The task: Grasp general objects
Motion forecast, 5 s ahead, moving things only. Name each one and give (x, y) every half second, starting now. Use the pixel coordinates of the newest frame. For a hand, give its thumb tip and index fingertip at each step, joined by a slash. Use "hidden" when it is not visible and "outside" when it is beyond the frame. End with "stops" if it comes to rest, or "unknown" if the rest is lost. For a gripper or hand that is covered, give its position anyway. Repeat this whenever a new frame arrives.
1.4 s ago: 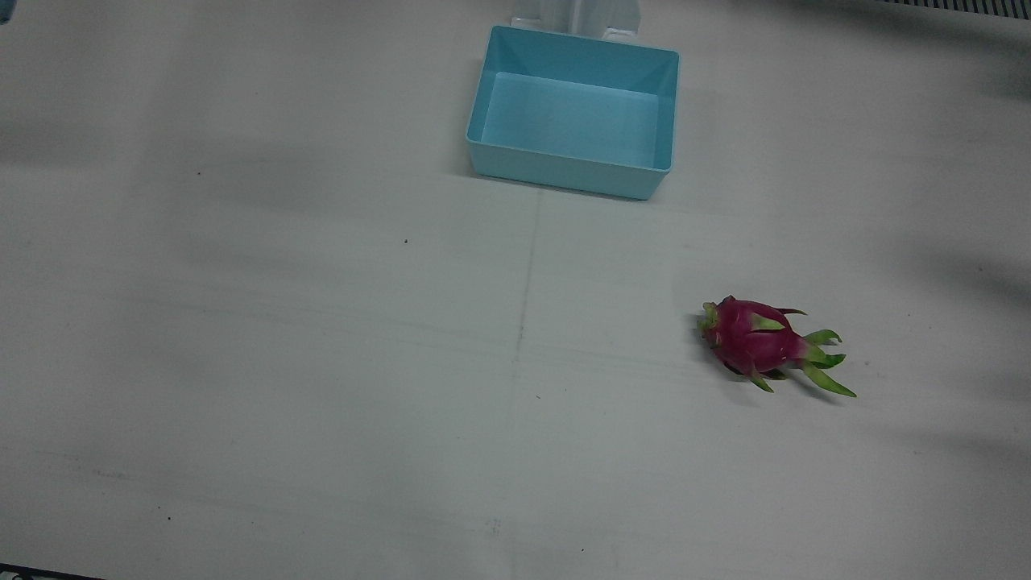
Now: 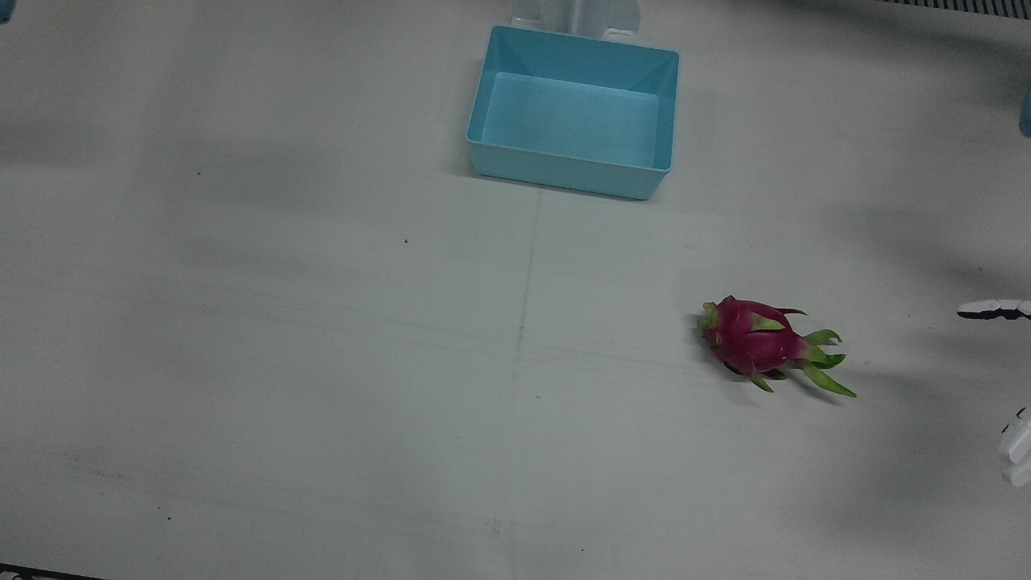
pink dragon fruit: (764, 340) (764, 340) (764, 340) (764, 340) (764, 340) (763, 338) (762, 335) (708, 290) (647, 238) (596, 189) (584, 151)
five-fingered robot hand: (960, 311)/(1002, 453) (884, 295)/(895, 418) (807, 279)/(789, 383) (775, 289)/(752, 383) (759, 303)/(733, 393) (761, 310)/(734, 384) (768, 314)/(740, 368) (713, 269)/(683, 321) (650, 218)/(618, 271) (598, 170)/(564, 221) (587, 132)/(550, 179)

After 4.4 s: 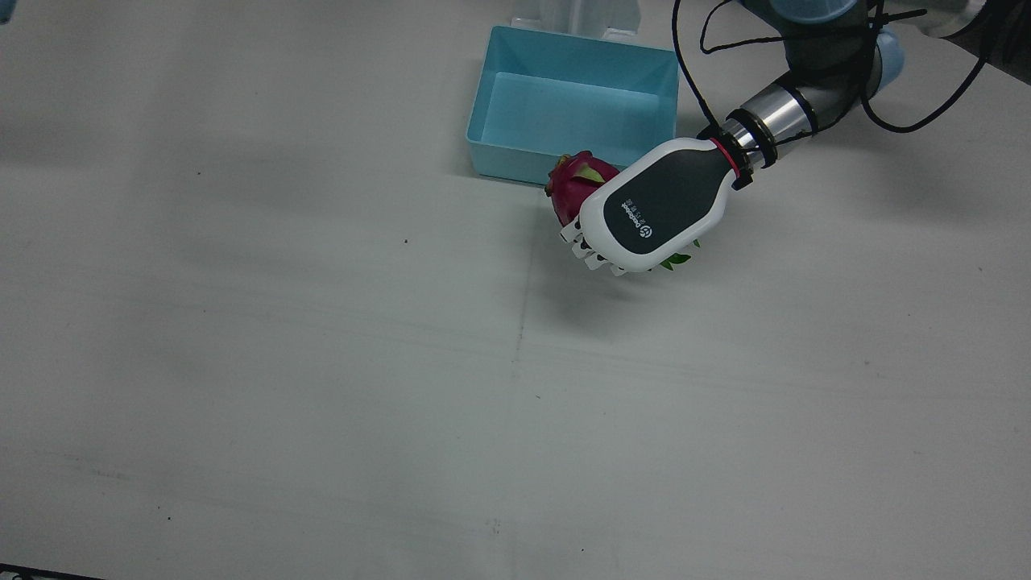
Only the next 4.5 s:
pink dragon fruit: (599, 198) (587, 157) (577, 132) (568, 108) (574, 93) (581, 79) (587, 86) (593, 96) (598, 106) (598, 109)
five-fingered robot hand: (601, 179)/(567, 232) (590, 138)/(553, 185) (578, 112)/(539, 159) (566, 87)/(526, 134) (559, 78)/(505, 138) (553, 70)/(484, 144) (601, 109)/(513, 215) (654, 154)/(549, 294) (708, 199)/(584, 372) (960, 355)/(914, 545)

